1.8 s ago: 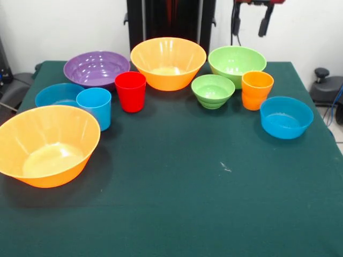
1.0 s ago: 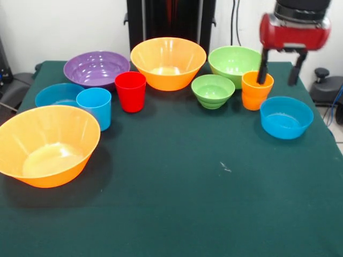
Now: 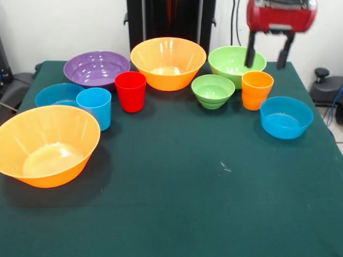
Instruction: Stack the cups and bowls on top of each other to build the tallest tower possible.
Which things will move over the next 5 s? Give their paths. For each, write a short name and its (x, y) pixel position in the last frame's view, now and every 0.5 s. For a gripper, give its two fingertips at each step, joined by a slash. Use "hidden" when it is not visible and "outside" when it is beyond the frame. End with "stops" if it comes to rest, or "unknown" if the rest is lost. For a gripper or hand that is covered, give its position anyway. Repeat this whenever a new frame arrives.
gripper: (278, 71)/(255, 69) (250, 41)/(228, 39) (229, 45)/(209, 43) (240, 35)/(221, 34) (239, 31)/(221, 31) (235, 40)/(217, 39) (234, 47)/(217, 47) (221, 50)/(204, 49) (214, 50)/(197, 49) (214, 51)/(197, 51) (212, 60)/(194, 60)

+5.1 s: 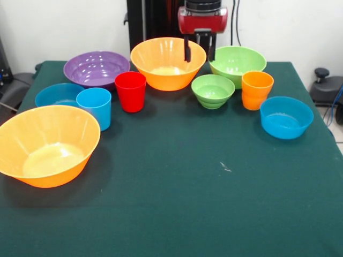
gripper: (211, 62)/(193, 62) (205, 80)/(186, 80) (197, 97)/(178, 97) (188, 97)/(169, 97) (169, 81)/(149, 81) (128, 78)/(108, 77) (121, 85)/(102, 84) (131, 98)/(113, 99) (139, 105)/(121, 108) (134, 104)/(115, 108) (93, 102)/(75, 104)

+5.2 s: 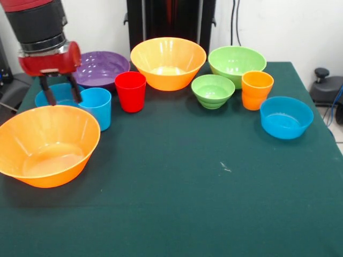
gripper: (88, 103)/(69, 105) (73, 109)/(53, 110) (84, 104)/(62, 104) (109, 105)/(86, 106) (113, 104)/(90, 105) (112, 107)/(91, 108) (125, 115)/(105, 117) (134, 122)/(115, 124) (127, 121)/(109, 123) (110, 115)/(90, 116) (110, 115)/(90, 116)

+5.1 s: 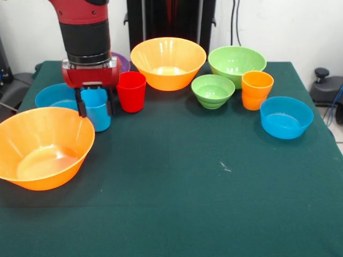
large orange bowl: (43, 148) (44, 147) (42, 148) (42, 148) (42, 148) (42, 148) (42, 147) (42, 144) (44, 140) (38, 143) (38, 143)
gripper: (112, 116)/(92, 117) (120, 121)/(101, 123) (117, 121)/(98, 122) (114, 120)/(95, 121) (114, 122)/(95, 124) (109, 121)/(90, 122) (95, 121)/(76, 122) (96, 131)/(76, 131) (104, 134)/(84, 135) (100, 132)/(80, 133) (103, 134)/(84, 135)

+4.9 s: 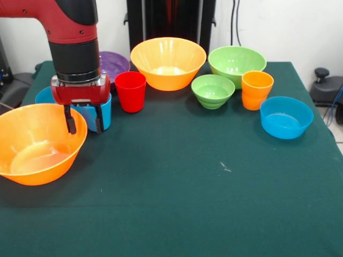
large orange bowl: (38, 143) (38, 143) (40, 143) (41, 143) (41, 143) (52, 142) (81, 142) (115, 138) (134, 135) (143, 134) (142, 133)
blue cup: (95, 109) (95, 109) (95, 109) (95, 109) (95, 109) (97, 108) (102, 106) (106, 104) (108, 103) stops
gripper: (102, 133)/(82, 134) (108, 135)/(89, 136) (105, 136)/(92, 136) (97, 137)/(96, 137) (97, 136)/(96, 136) (97, 134)/(96, 134) (130, 131)/(130, 131) (162, 127)/(161, 127) (182, 124)/(182, 124) (191, 124)/(190, 124) (193, 129)/(191, 128)

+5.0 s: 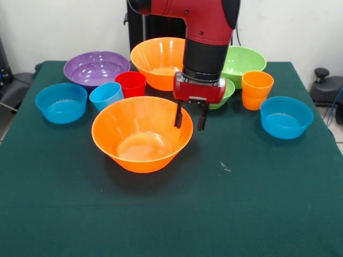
gripper: (193, 129)/(191, 129) (200, 129)/(183, 127) (197, 111)/(180, 109) (185, 96)/(168, 94) (173, 95)/(155, 92) (181, 93)/(164, 90) (186, 81)/(169, 79) (178, 73)/(161, 71) (173, 71)/(157, 69) (171, 72)/(155, 70) (169, 73)/(153, 71)

